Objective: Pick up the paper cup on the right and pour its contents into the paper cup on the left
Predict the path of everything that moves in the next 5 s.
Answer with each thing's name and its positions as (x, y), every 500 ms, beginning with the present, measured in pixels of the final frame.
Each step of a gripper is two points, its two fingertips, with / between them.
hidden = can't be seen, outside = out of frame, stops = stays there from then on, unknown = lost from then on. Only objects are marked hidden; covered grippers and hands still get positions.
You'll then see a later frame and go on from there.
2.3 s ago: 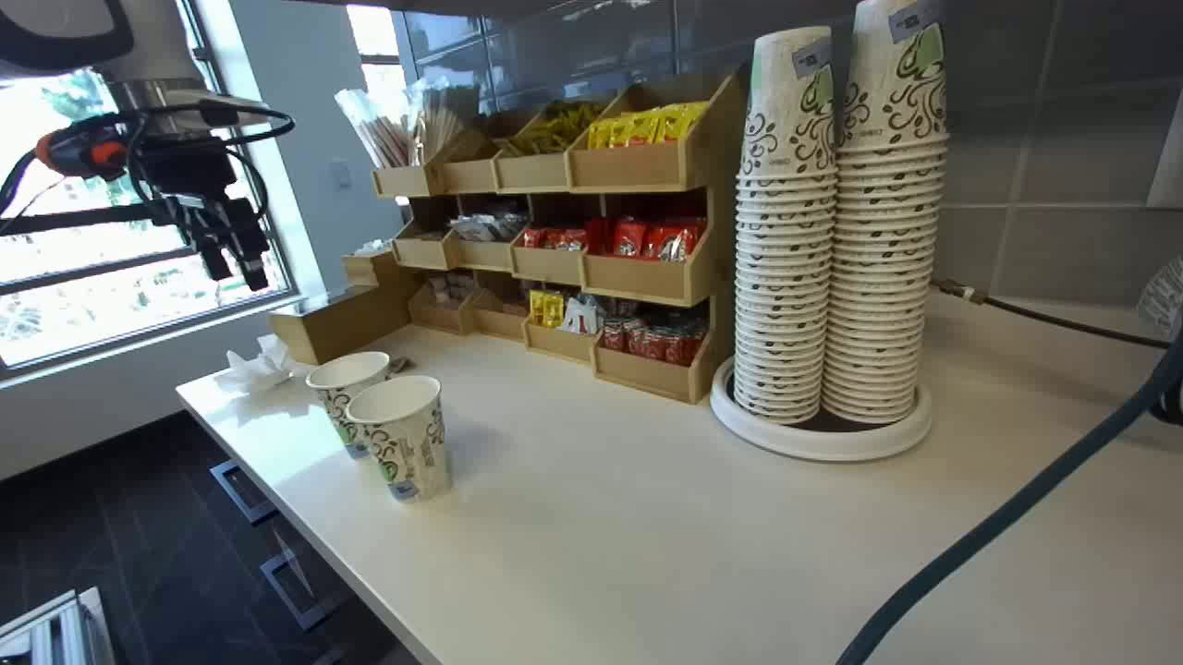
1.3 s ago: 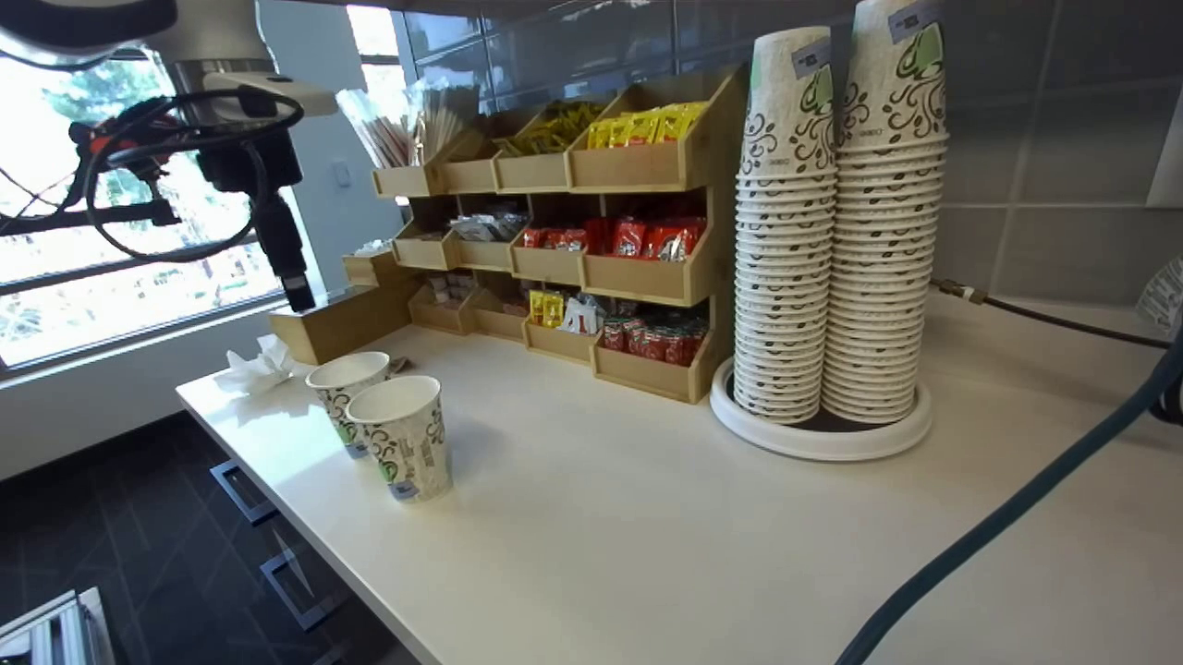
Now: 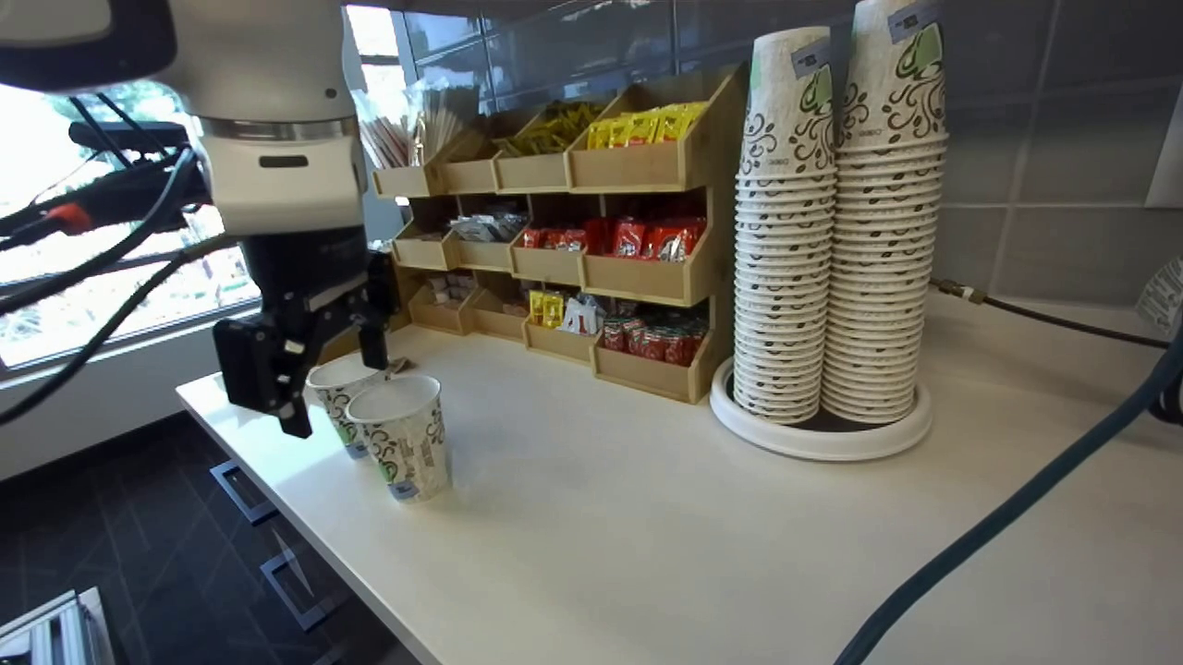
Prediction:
gripper: (300, 434)/(375, 373) (302, 445)/(380, 382) (333, 467)/(417, 401) (366, 488)/(450, 430) (391, 493)/(474, 442) (389, 499)/(471, 454) (376, 496)/(457, 456) (368, 497)/(449, 456) (371, 503)/(451, 460) stops

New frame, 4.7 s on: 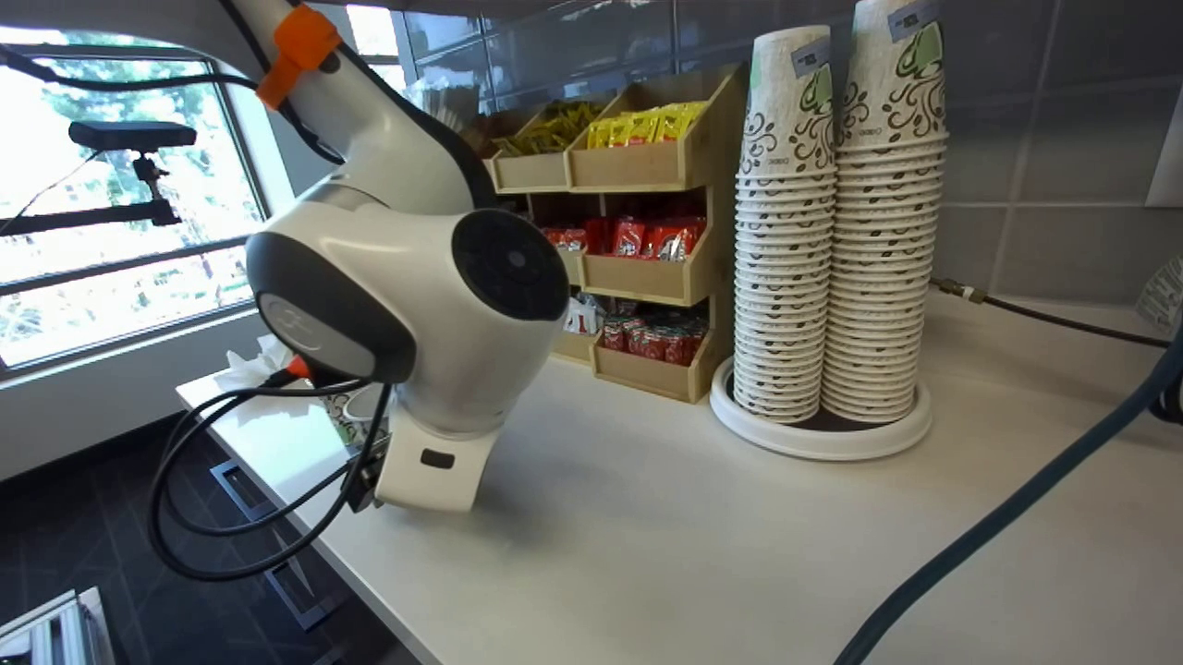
patterned paper cup: (399, 443) (397, 443) (394, 443) (409, 430) (426, 414) (439, 391) (429, 348) (419, 323) (425, 306) (427, 284) (406, 273)
gripper: (374, 504)/(449, 461) (373, 507)/(447, 464) (386, 502)/(438, 472) (389, 501)/(440, 471) (420, 486)/(469, 453) (447, 452)/(489, 416) (450, 401)/(482, 363) (444, 386)/(474, 349) (465, 356)/(479, 322) (478, 314)/(477, 285) (461, 285)/(446, 260)

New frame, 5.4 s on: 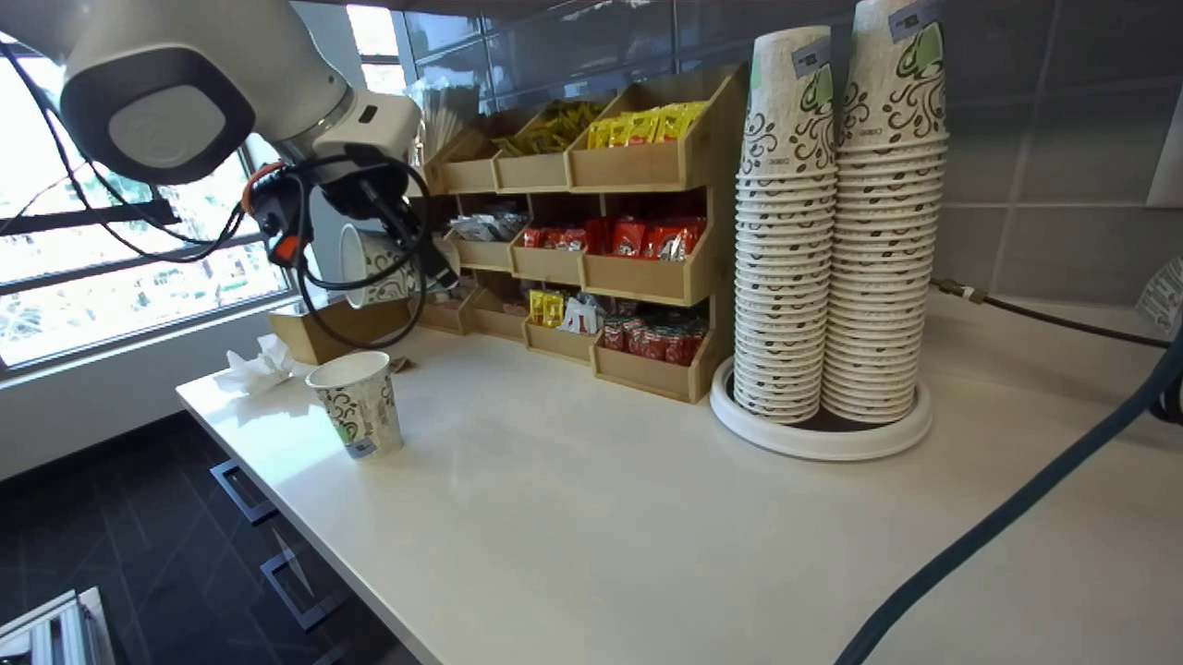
patterned paper cup: (390, 264) (384, 264) (377, 266) (383, 263) (384, 268) (383, 275) (381, 277) (377, 282) (375, 288) stops
gripper: (451, 283)/(433, 258) (446, 277)/(424, 253) (438, 273)/(411, 252) (437, 264)/(405, 244) (435, 267)/(399, 248) (429, 268)/(389, 252) (421, 271)/(379, 254) (420, 274)/(378, 257) (418, 276)/(376, 260) stops

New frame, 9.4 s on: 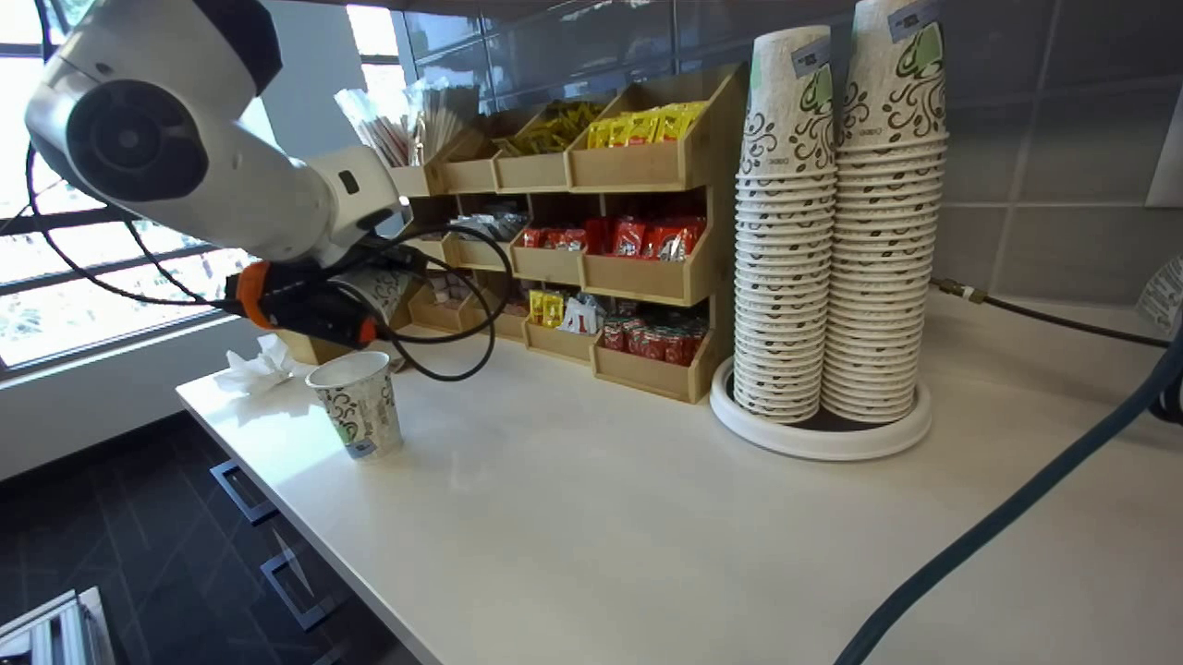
patterned paper cup: (372, 292) (370, 288) (368, 284) (366, 282) (365, 285) (361, 284) (360, 284) (351, 275) (325, 251) (300, 227) (295, 221)
gripper: (414, 272)/(370, 260) (413, 274)/(370, 261) (411, 263)/(367, 250) (408, 263)/(364, 250) (411, 271)/(369, 258) (407, 268)/(366, 254) (408, 279)/(370, 261) (406, 270)/(367, 246) (362, 211)/(330, 171) (359, 236)/(350, 186) (351, 268)/(355, 215)

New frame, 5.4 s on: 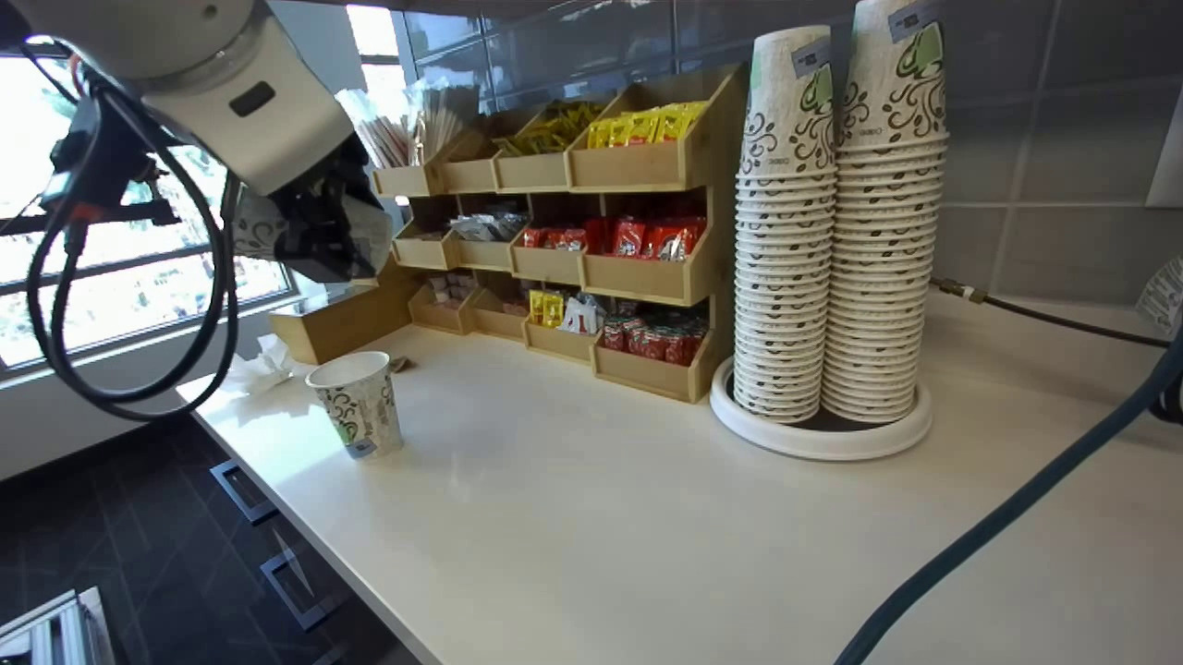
patterned paper cup: (305, 227) (352, 277) (370, 319) (387, 359) (392, 373) (381, 403) (375, 433) (378, 451) (388, 454) (401, 451) (414, 448)
gripper: (365, 278)/(374, 223) (381, 329)/(410, 274) (386, 366)/(431, 320) (383, 407)/(435, 371) (384, 418)/(436, 383) (372, 458)/(431, 431) (361, 495)/(424, 474) (361, 509)/(424, 490) (364, 515)/(426, 496) (360, 517)/(441, 492) (384, 516)/(472, 485)

